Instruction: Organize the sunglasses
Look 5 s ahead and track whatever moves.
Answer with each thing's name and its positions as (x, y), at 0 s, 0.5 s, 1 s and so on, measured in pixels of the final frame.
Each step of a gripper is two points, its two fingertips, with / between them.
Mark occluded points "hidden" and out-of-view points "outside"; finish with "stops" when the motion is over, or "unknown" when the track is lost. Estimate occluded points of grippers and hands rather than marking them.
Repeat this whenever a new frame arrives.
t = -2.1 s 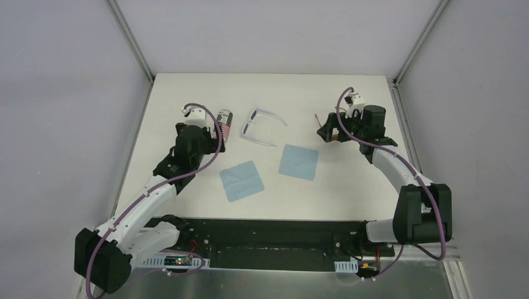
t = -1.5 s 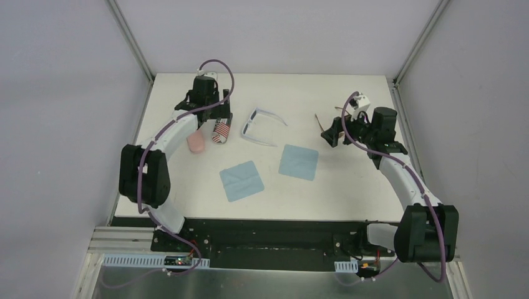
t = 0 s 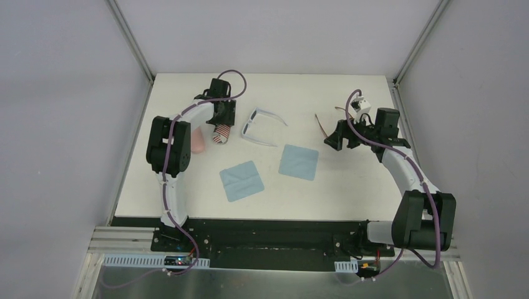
flag-patterned glasses case: (222, 126) (246, 136) (267, 145) (271, 145) (275, 145) (277, 147) (276, 153) stops
robot's left gripper: (218, 122)/(231, 124) (238, 116)/(249, 118) (267, 137)/(271, 142) (274, 136)/(276, 141) (276, 138)/(278, 141) (278, 138)/(279, 142) (276, 142)/(279, 147) (256, 139)/(266, 143) (270, 147)/(275, 152) stops
robot's right gripper: (325, 140)/(340, 135) (320, 142)/(329, 136) (298, 157)/(300, 141) (281, 164)/(282, 148) (278, 156)/(277, 140) (277, 153)/(275, 143) (280, 160)/(277, 151) (283, 159)/(283, 159) (282, 165)/(280, 151) (277, 161)/(279, 150) (277, 162)/(278, 150)

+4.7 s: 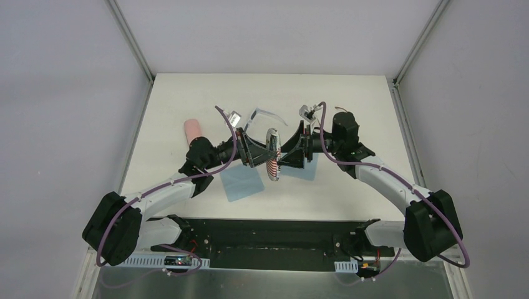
flag-patterned glasses case: (273, 154) (273, 154) (274, 154) (275, 153) (278, 157) (280, 161) stops
robot's left gripper: (272, 148)/(276, 152) (273, 148)/(276, 152) (272, 150)/(276, 154) (271, 151)/(275, 154) (273, 157)/(277, 161) (273, 162)/(275, 167) (274, 165)/(275, 169) (274, 159)/(281, 159) (270, 166)/(277, 164) stops
robot's right gripper: (277, 161)/(279, 150) (277, 162)/(278, 150) (285, 155)/(286, 150) (285, 152)/(287, 147) (289, 147)/(294, 142) (294, 155)/(298, 147) (289, 166)/(293, 158) (300, 156)/(306, 145) (296, 163)/(299, 155) (279, 166)/(281, 162) (278, 170)/(278, 168)

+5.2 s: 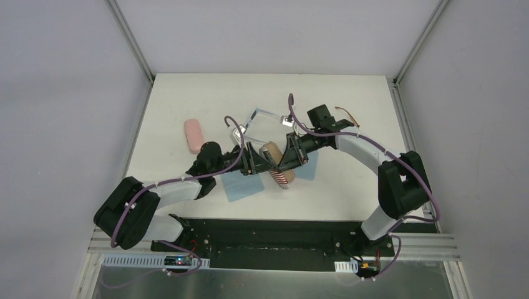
flag-patterned glasses case: (277, 164) (277, 164) (296, 144) (303, 132) stops
robot's left gripper: (270, 165)/(275, 164) (270, 165)/(275, 164) (255, 161)/(265, 163) (252, 166)/(262, 168) (249, 166)/(259, 168) (248, 169)/(258, 171) (248, 169)/(258, 170) (248, 169)/(258, 170) (249, 171)/(260, 171) (255, 154)/(265, 156) (278, 163)/(285, 168)
robot's right gripper: (278, 171)/(277, 170) (276, 172)/(276, 172) (291, 156)/(291, 156) (301, 140)/(301, 139) (303, 137)/(303, 137) (304, 141)/(304, 141) (304, 145)/(304, 144) (304, 147)/(304, 143) (304, 138)/(305, 133) (320, 126)/(323, 121) (323, 155)/(325, 152)

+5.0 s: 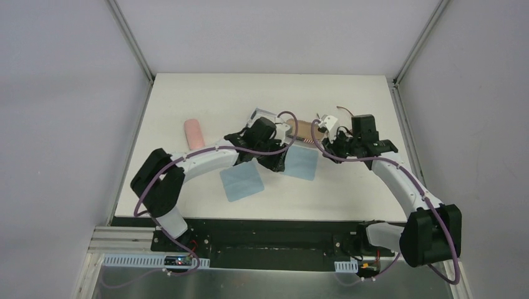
light blue cleaning cloth: (298, 162) (298, 162) (299, 163) (298, 166) (291, 173) (287, 178) stops
robot's left gripper: (277, 163)/(284, 167) (279, 169)/(284, 171) (284, 171)/(284, 171) (281, 179)/(282, 179) (276, 189)/(276, 189) (263, 170)/(271, 173) (262, 165)/(268, 166) (267, 164)/(271, 165) (270, 164)/(270, 164) stops
robot's right gripper: (323, 154)/(326, 151) (322, 159)/(324, 155) (322, 159)/(324, 156) (322, 159)/(324, 156) (321, 160)/(323, 156) (320, 162)/(322, 158) (320, 162)/(322, 158) (319, 163)/(321, 159) (315, 166)/(317, 163) (303, 159)/(305, 157) (297, 162)/(299, 159)

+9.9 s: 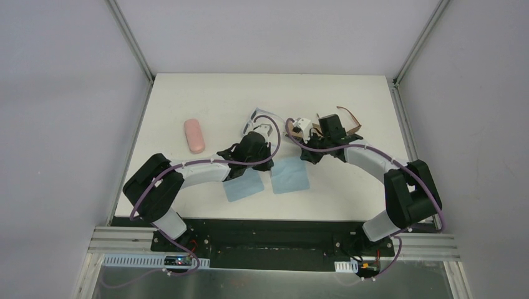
robot's left gripper: (273, 163)/(274, 163) (276, 166)/(276, 166) (274, 170)/(274, 170) (277, 178)/(277, 178) (276, 179)/(277, 179) (275, 179)/(276, 179) (275, 179)/(276, 179) (277, 183)/(277, 183) (275, 183)/(278, 184) (269, 171)/(277, 175) (267, 174)/(275, 178)
robot's right gripper: (301, 157)/(301, 157) (303, 162)/(303, 162) (304, 167)/(304, 167) (305, 172)/(305, 172) (306, 175)/(306, 175) (306, 179)/(306, 179) (306, 180)/(306, 180) (306, 181)/(306, 181) (308, 184)/(308, 183) (308, 174)/(309, 171) (303, 174)/(304, 169)

